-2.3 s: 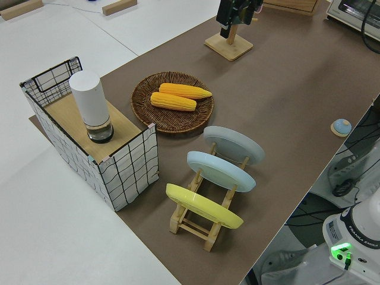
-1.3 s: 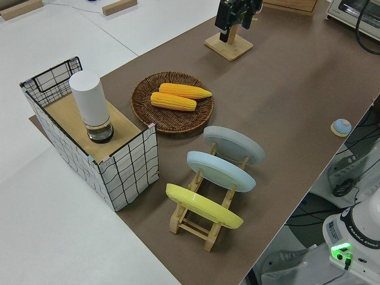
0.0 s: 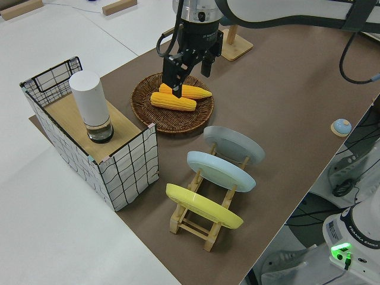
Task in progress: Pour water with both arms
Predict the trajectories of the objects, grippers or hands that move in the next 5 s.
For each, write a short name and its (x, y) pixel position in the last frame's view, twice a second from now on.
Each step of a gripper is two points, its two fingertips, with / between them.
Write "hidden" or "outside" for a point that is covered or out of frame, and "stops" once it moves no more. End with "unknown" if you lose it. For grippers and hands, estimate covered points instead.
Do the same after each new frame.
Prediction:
robot's left gripper: (204, 76)/(178, 95) (192, 99)/(162, 120) (175, 111)/(142, 133) (151, 108)/(117, 128) (123, 97)/(90, 119) (117, 97)/(86, 121) (109, 100)/(78, 123) (106, 107)/(76, 130) (106, 107)/(76, 129) (107, 103)/(77, 125) (102, 109)/(82, 124)
robot's right gripper: outside outside outside/(315, 3) outside/(295, 8) (282, 3)/(278, 15) outside/(266, 5) outside/(261, 5) outside/(256, 0) outside stops

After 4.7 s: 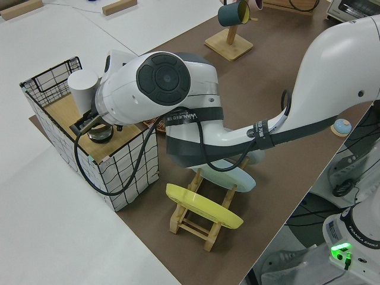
white bottle with clear base: (92, 106) (90, 100) (87, 93) (87, 84) (93, 64) (99, 43) (121, 35) (148, 31) (179, 36) (212, 46) (234, 54)
pink mug: (254, 1) hidden hidden hidden hidden hidden hidden hidden hidden (277, 81) (275, 83)
robot's left gripper: (106, 106)/(79, 125) (102, 109)/(82, 124) (102, 110)/(82, 124) (98, 86)/(77, 102) (106, 63)/(84, 80) (113, 50)/(91, 68) (128, 36)/(109, 51) (156, 37)/(140, 53) (190, 46)/(177, 61) (220, 53)/(207, 67) (245, 64)/(233, 77)
robot's right gripper: outside outside outside outside outside outside outside (305, 20)/(305, 21) (303, 46)/(302, 47) (293, 73)/(292, 73) (286, 83)/(285, 82)

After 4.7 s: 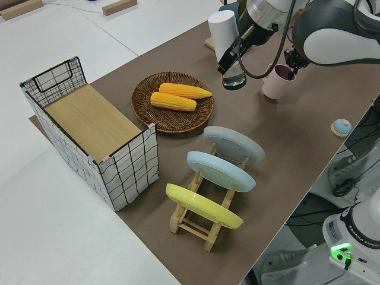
white bottle with clear base: (227, 50) (240, 57) (253, 63) (267, 69) (281, 75) (292, 79) (302, 84) (301, 86) (299, 88) (297, 90) (295, 91)
pink mug: (277, 81) (274, 85) (270, 89) stops
robot's left gripper: (233, 58)/(220, 71) (254, 68)/(242, 80) (260, 72)/(248, 83) (270, 77)/(258, 87) (286, 82)/(274, 91) (300, 88)/(288, 96) (307, 92)/(295, 99) (307, 98)/(296, 106) (306, 97)/(294, 104) (302, 94)/(289, 101) (302, 98)/(290, 105)
robot's right gripper: (290, 77)/(289, 77) (283, 87)/(282, 87) (287, 89)/(272, 88) (304, 44)/(285, 42) (326, 0)/(312, 5) outside outside outside outside stops

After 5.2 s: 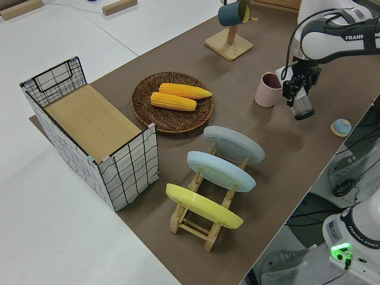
white bottle with clear base: (294, 92) (292, 91) (290, 89) (291, 89) (292, 89) (294, 89) (295, 89) (296, 88) (298, 85) (300, 84) (301, 83)
robot's left gripper: (302, 99)/(290, 106) (303, 97)/(290, 105) (299, 96)/(287, 103) (299, 96)/(288, 103) (302, 98)/(290, 106) (304, 95)/(292, 103) (305, 97)/(294, 105) (307, 94)/(296, 102) (309, 90)/(298, 98) (311, 90)/(300, 98) (312, 90)/(302, 97)

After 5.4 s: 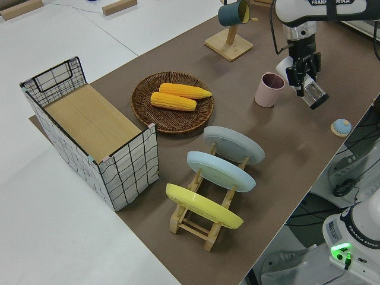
white bottle with clear base: (302, 82) (300, 80) (299, 83) (299, 86) (297, 87) (288, 87) (279, 86) (255, 81) (227, 75) (195, 56) (163, 36)
robot's left gripper: (312, 88)/(301, 96) (310, 87)/(299, 94) (308, 90)/(298, 97) (306, 94)/(297, 101) (304, 95)/(295, 102) (302, 95)/(294, 103) (288, 93)/(281, 101) (258, 91)/(252, 101) (228, 81)/(223, 94) (202, 61)/(197, 76) (165, 45)/(158, 60)

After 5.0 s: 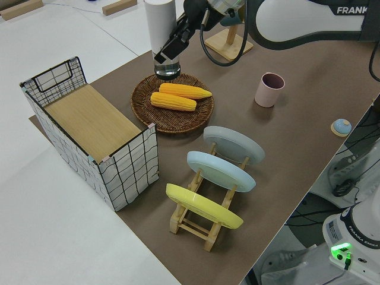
white bottle with clear base: (163, 36) (137, 51) (110, 65) (86, 80) (87, 89) (89, 98) (90, 104) (89, 106) stops
robot's left gripper: (165, 45)/(158, 60) (129, 55)/(117, 71) (111, 61)/(94, 79) (94, 85)/(76, 101) (93, 96)/(73, 112) (102, 105)/(81, 120) (103, 108)/(82, 122) (102, 110)/(81, 124) (101, 112)/(79, 126) (105, 104)/(74, 125) (101, 104)/(70, 126)

